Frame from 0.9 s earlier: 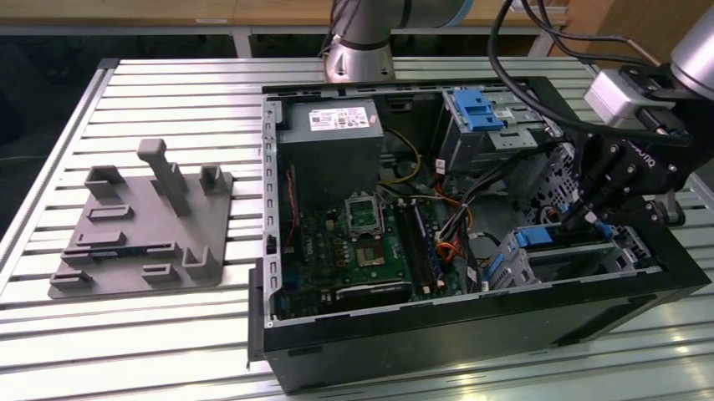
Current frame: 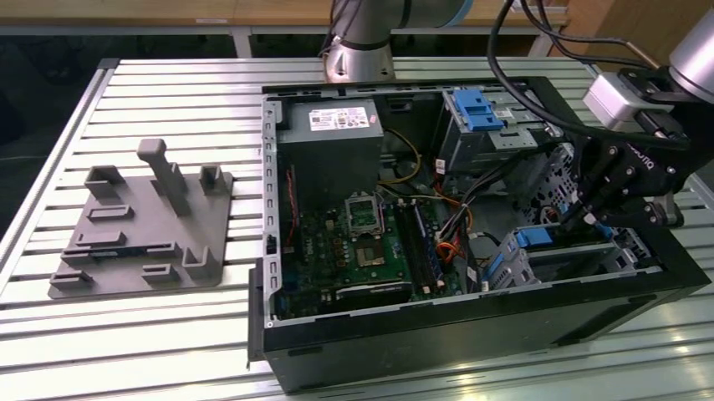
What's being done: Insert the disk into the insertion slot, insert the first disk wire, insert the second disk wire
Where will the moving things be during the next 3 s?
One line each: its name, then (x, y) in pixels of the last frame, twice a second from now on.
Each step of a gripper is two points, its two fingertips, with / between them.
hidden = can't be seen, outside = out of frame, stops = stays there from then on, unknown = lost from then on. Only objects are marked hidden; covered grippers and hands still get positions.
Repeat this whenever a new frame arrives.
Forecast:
gripper: (570, 226)/(572, 230) (569, 227)/(572, 231) (571, 217)/(580, 230) (582, 204)/(592, 217) (594, 190)/(604, 204) (601, 181)/(612, 195) (605, 185)/(609, 190)

